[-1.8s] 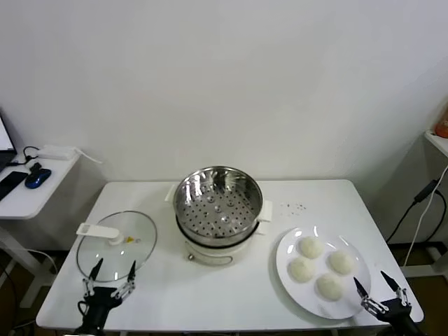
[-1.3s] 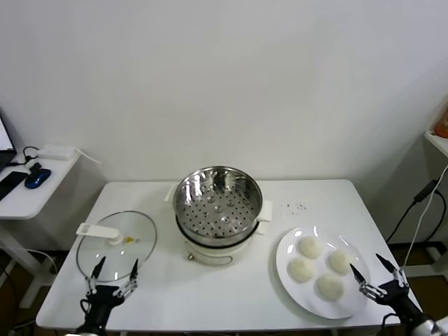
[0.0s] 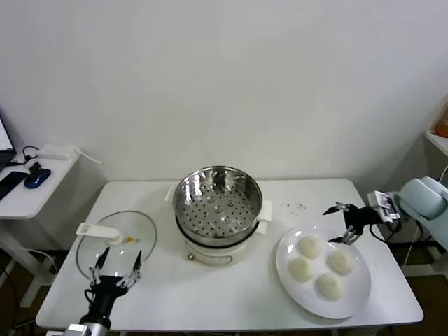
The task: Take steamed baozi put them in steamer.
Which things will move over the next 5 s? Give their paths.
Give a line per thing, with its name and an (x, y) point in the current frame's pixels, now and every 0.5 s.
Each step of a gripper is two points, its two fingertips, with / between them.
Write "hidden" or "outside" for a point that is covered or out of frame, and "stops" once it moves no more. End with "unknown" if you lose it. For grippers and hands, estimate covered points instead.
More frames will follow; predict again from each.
white steamed baozi: (310, 247) (310, 247) (310, 247) (310, 247) (310, 245) (311, 240) (312, 235) (302, 221) (275, 195) (249, 169) (223, 175)
robot's right gripper: (320, 214)/(325, 240) (316, 223)/(325, 247) (311, 231)/(322, 254) (307, 233)/(317, 257) (307, 234)/(317, 257) (307, 237)/(315, 257) (308, 232)/(316, 251) (298, 205)/(310, 223) (272, 168)/(288, 185) (233, 164)/(253, 174) (214, 172)/(235, 178)

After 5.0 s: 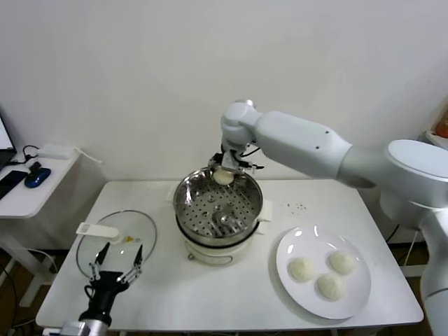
white steamed baozi: (223, 175) (222, 181) (222, 187) stops
robot's right gripper: (214, 172)/(235, 178) (211, 181)/(232, 185) (212, 187)/(233, 191) (210, 187)/(234, 192) (216, 176)/(240, 183) (261, 171)/(280, 191) (306, 205)/(319, 230) (311, 238)/(322, 264) (305, 252)/(314, 278) (300, 256)/(308, 282) (299, 258)/(306, 280)

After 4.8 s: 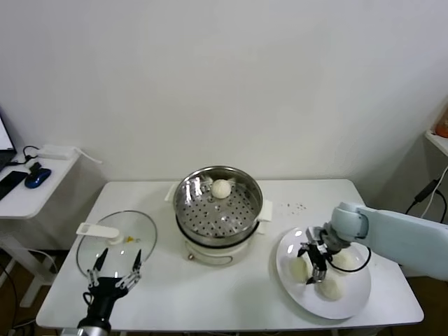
white steamed baozi: (302, 270) (299, 252) (297, 234) (294, 216) (258, 186) (225, 194) (204, 201) (199, 205) stops
robot's left gripper: (106, 246)/(139, 247) (106, 247)/(139, 248) (105, 244)/(138, 245) (109, 241)/(141, 242) (108, 236)/(141, 237) stops
robot's right gripper: (299, 256)/(307, 282) (299, 259)/(306, 280) (303, 243)/(309, 264) (291, 204)/(297, 225) (255, 176)/(261, 197) (217, 181)/(222, 200) (201, 192)/(205, 212) (198, 196)/(202, 214) (195, 196)/(198, 214) (197, 194)/(201, 216) (206, 187)/(211, 209)

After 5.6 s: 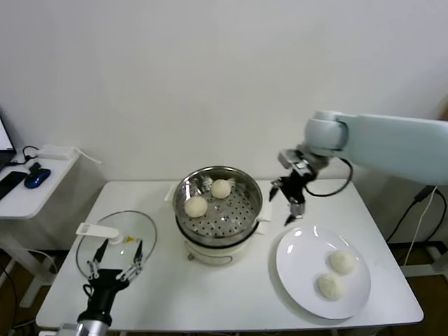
white steamed baozi: (330, 286) (330, 286) (330, 286) (330, 286) (330, 286) (330, 286) (326, 276) (315, 251) (299, 226) (263, 199) (231, 200)
robot's left gripper: (106, 236)/(139, 238) (104, 241)/(137, 242) (103, 242)/(137, 243) stops
robot's right gripper: (268, 197)/(281, 222) (315, 229)/(331, 256) (328, 254)/(345, 282) (332, 265)/(348, 293) (327, 270)/(342, 298) (325, 272)/(339, 300) (325, 275)/(337, 298) (320, 261)/(333, 284) (294, 219)/(313, 238) (259, 192)/(282, 203) (224, 196)/(248, 200)

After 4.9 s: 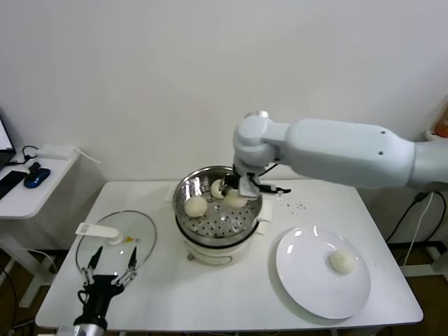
white steamed baozi: (237, 196) (221, 214) (218, 223) stops
robot's left gripper: (101, 244)/(134, 244) (101, 245)/(134, 245) (101, 244)/(134, 245) (102, 244)/(135, 244) (103, 244)/(136, 244) (104, 244)/(137, 244) (106, 241)/(139, 241) (111, 238)/(144, 239) stops
robot's right gripper: (230, 192)/(254, 197) (210, 214)/(234, 216) (206, 223)/(229, 223) (207, 227)/(230, 226) (207, 228)/(235, 227) (212, 216)/(239, 217) (238, 186)/(263, 199) (306, 193)/(322, 217) (335, 229)/(346, 255) (342, 243)/(352, 269) (340, 249)/(349, 274)

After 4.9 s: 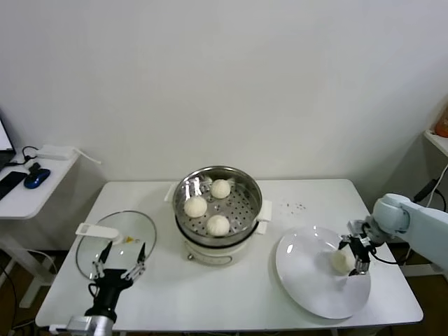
white steamed baozi: (343, 261) (342, 260) (333, 246) (312, 214) (278, 184) (248, 184) (239, 197) (241, 202) stops
robot's left gripper: (111, 240)/(143, 241) (111, 239)/(143, 240) (110, 239)/(142, 240) (110, 237)/(142, 238) (111, 234)/(143, 235) (107, 229)/(141, 230) stops
robot's right gripper: (340, 248)/(350, 273) (339, 250)/(347, 272) (336, 248)/(343, 268) (319, 216)/(325, 235) (287, 177)/(292, 196) (253, 172)/(258, 191) (241, 184)/(246, 202) (241, 193)/(246, 210) (241, 194)/(247, 213) (239, 189)/(245, 211) (242, 174)/(248, 196)

